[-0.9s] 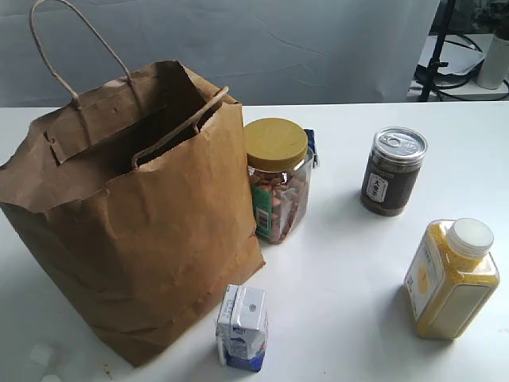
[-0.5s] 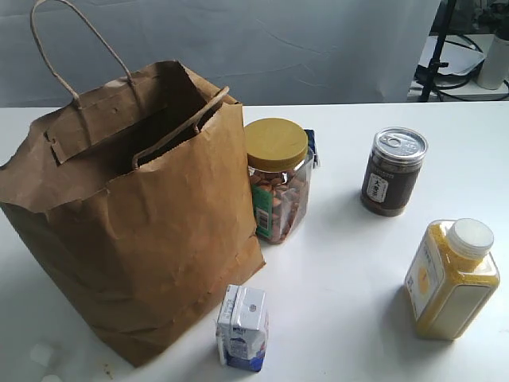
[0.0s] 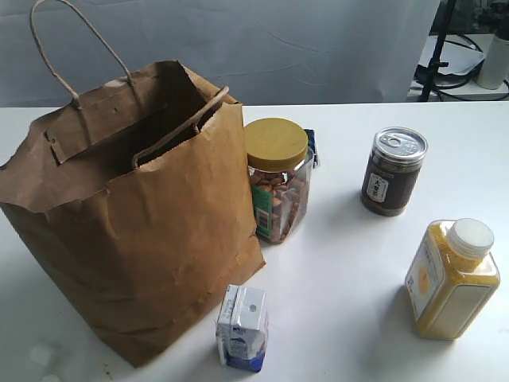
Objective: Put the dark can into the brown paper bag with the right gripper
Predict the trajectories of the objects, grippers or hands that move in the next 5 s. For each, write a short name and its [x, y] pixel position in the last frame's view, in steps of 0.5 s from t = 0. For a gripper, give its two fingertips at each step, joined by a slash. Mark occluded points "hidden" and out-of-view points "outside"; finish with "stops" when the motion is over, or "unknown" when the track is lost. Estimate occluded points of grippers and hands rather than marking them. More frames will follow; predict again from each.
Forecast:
dark can with silver lid: [394, 171] [394, 171] [394, 171] [397, 155] [404, 129] [390, 109] [299, 119] [207, 129] [155, 148] hidden hidden
robot's right gripper: outside [407, 76]/[476, 77] [382, 150]/[442, 150] [360, 153]/[413, 154] [373, 159]/[423, 155] [387, 76]/[448, 66] outside outside [109, 134]/[174, 114] [89, 121]/[161, 106] [134, 3]/[135, 3]

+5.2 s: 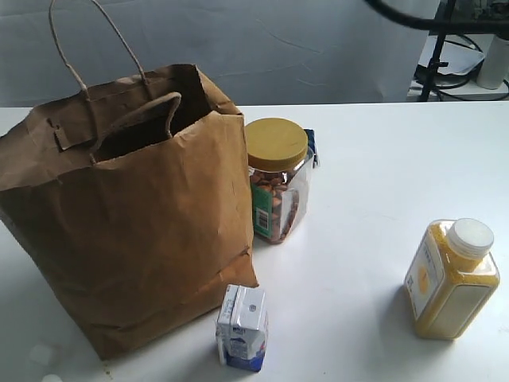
robot's right gripper: outside [371, 27]/[371, 27] [476, 197]/[476, 197] outside outside outside outside outside stops

